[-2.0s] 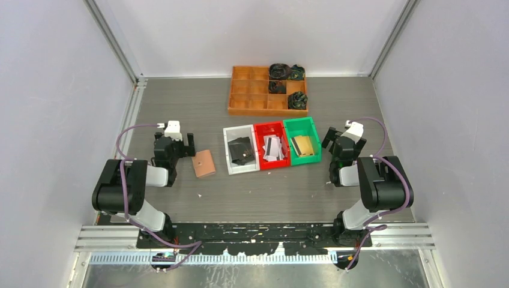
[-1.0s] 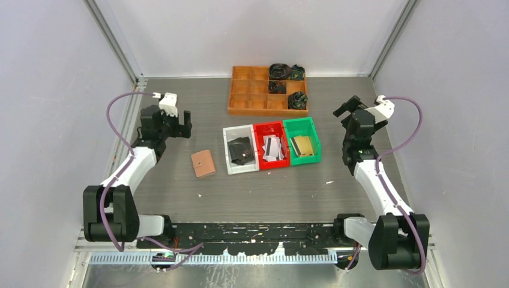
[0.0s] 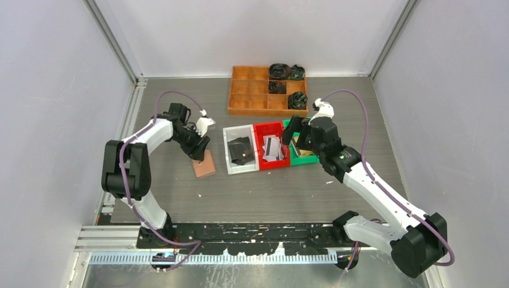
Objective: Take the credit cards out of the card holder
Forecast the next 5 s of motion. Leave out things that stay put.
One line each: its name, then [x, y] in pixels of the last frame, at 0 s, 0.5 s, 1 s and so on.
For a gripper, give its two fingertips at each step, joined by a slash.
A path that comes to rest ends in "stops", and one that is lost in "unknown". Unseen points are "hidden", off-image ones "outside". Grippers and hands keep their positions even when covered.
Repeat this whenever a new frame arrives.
tan leather card holder: [204, 163] [204, 163] [204, 163] [204, 163] [204, 165] [204, 168] [210, 159] [221, 160] [225, 159] [228, 160] [224, 166]
robot's left gripper: [197, 152]/[203, 159] [197, 151]/[203, 159] [195, 144]/[201, 154] [198, 148]/[203, 157] [200, 153]/[203, 157] [200, 157]/[200, 158] [203, 149]/[203, 150] [215, 153]/[215, 154] [217, 151]/[217, 151] [217, 147]/[218, 149] [205, 153]/[209, 173]
robot's right gripper: [282, 134]/[304, 137] [263, 142]/[285, 140] [258, 146]/[281, 142] [258, 148]/[280, 143] [256, 148]/[279, 143] [253, 150]/[276, 144] [238, 160]/[256, 153] [229, 166]/[241, 152] [229, 172]/[235, 159] [231, 164]/[231, 162] [228, 167]/[229, 165]

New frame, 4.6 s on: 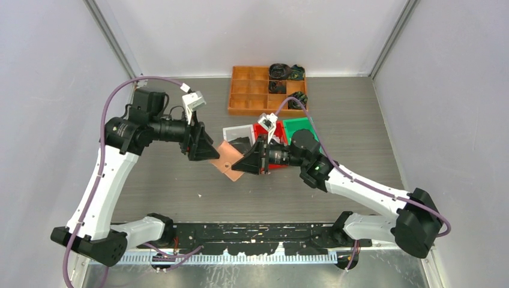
tan leather card holder: [228, 161] [222, 168] [215, 176] [216, 169] [221, 156] [217, 153] [214, 143] [213, 142] [214, 143] [213, 141] [213, 135]
robot's left gripper: [212, 143]/[219, 156] [205, 157]/[208, 178] [208, 170]/[208, 183] [211, 173]/[211, 175] [217, 158]/[218, 161] [215, 161]/[215, 164] [208, 148]/[211, 149] [213, 150]/[215, 151] [214, 151]/[216, 152] [213, 149]/[215, 149] [213, 141]/[215, 142]
robot's right gripper: [232, 167]/[233, 165] [227, 173]/[227, 171] [220, 182]/[220, 179] [221, 180]/[224, 172] [225, 162]/[226, 160] [223, 165]/[226, 158] [225, 156]/[238, 142] [219, 159]/[230, 144] [220, 154]/[228, 142] [219, 149]/[222, 145] [220, 138]/[220, 138]

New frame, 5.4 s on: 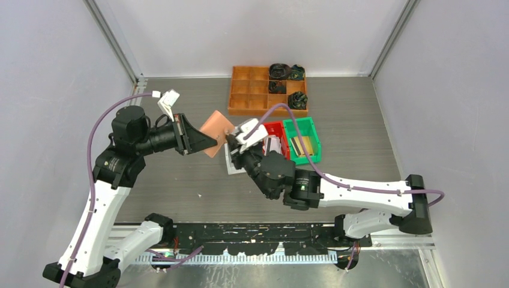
robot's left gripper: [214, 142]/[216, 142] [214, 143]/[215, 145] [214, 150]/[215, 151] [215, 149]/[215, 151] [214, 151]/[214, 152] [213, 152]/[213, 154] [213, 152]/[213, 153] [213, 146]/[213, 147] [212, 145]/[213, 147] [203, 142]/[212, 155] [198, 136]/[209, 152]
robot's right gripper: [229, 134]/[229, 134] [234, 138]/[257, 129] [233, 138]/[244, 127] [225, 162]/[226, 154] [220, 156]/[221, 150] [222, 161]/[222, 154] [221, 159]/[221, 152] [220, 149]/[220, 146] [217, 148]/[217, 146] [224, 135]/[224, 135] [214, 150]/[215, 150]

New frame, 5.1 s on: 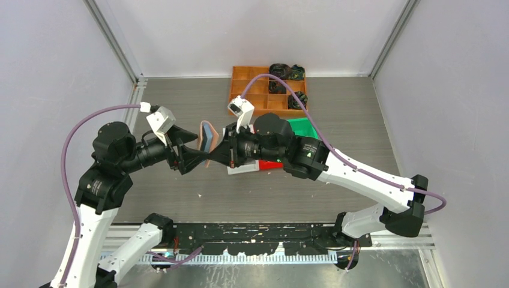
tan leather card holder: [208, 141] [204, 142] [202, 144] [206, 152] [210, 173] [210, 180] [215, 173] [212, 160] [213, 165] [215, 176] [214, 179]
dark grey credit card: hidden hidden hidden [210, 154] [217, 178] [218, 186] [223, 182] [218, 173] [220, 177] [219, 186] [216, 191]
robot's left gripper: [198, 136]/[209, 153] [190, 141]/[197, 151] [187, 136]/[189, 137] [189, 140]/[190, 141] [196, 165]/[197, 166] [195, 174]/[195, 175] [196, 163]/[202, 181] [197, 162]/[199, 165] [198, 159]/[198, 160] [203, 171]/[203, 172] [201, 180]/[201, 181]
robot's right gripper: [210, 155]/[210, 154] [210, 154]/[210, 154] [212, 156]/[212, 156] [222, 153]/[238, 140] [213, 159]/[226, 138] [203, 170]/[206, 165] [214, 161]/[214, 161] [217, 149]/[217, 149] [217, 150]/[217, 150] [206, 167]/[205, 159] [209, 184]/[209, 180]

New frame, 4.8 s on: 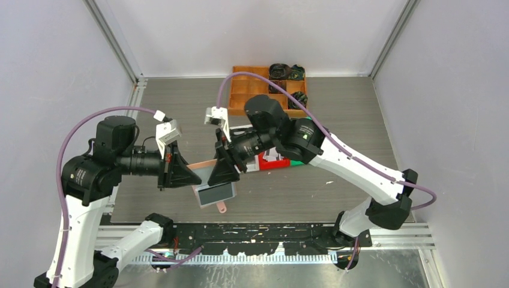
tan leather card holder: [213, 182] [217, 172] [212, 151] [209, 152] [213, 167] [215, 170] [217, 162] [219, 154] [219, 158] [221, 161] [218, 158]
dark grey credit card: [216, 193] [216, 185] [205, 164] [201, 164] [201, 175] [201, 175] [203, 165] [206, 155] [207, 160] stops
robot's left gripper: [201, 178]/[202, 179] [200, 173]/[203, 189] [205, 163]/[209, 172] [203, 164]/[204, 166] [203, 179]/[203, 182] [202, 176]/[205, 187] [203, 163]/[204, 166] [202, 160]/[203, 163] [205, 157]/[206, 160] [208, 158]/[208, 160] [204, 156]/[206, 157]
robot's right gripper: [208, 183]/[209, 174] [212, 179]/[212, 178] [214, 147]/[214, 146] [213, 151]/[214, 146] [215, 172]/[215, 167] [219, 162]/[219, 161] [221, 152]/[221, 151] [221, 151]/[221, 151] [223, 156]/[223, 156] [225, 159]/[224, 153] [251, 136]/[250, 129]

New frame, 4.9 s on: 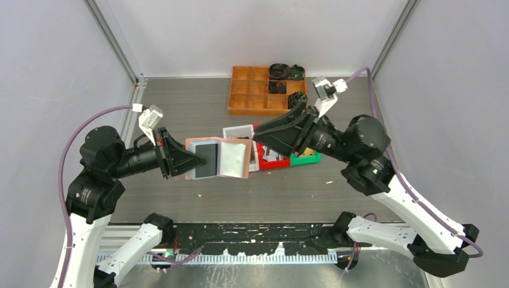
robot's right gripper: [251, 134]/[252, 127] [215, 164]/[217, 160] [216, 163]/[217, 161] [213, 152]/[213, 152] [220, 154]/[220, 154] [220, 154]/[220, 152] [212, 151]/[212, 150] [215, 154]/[215, 154] [221, 157]/[221, 157] stops

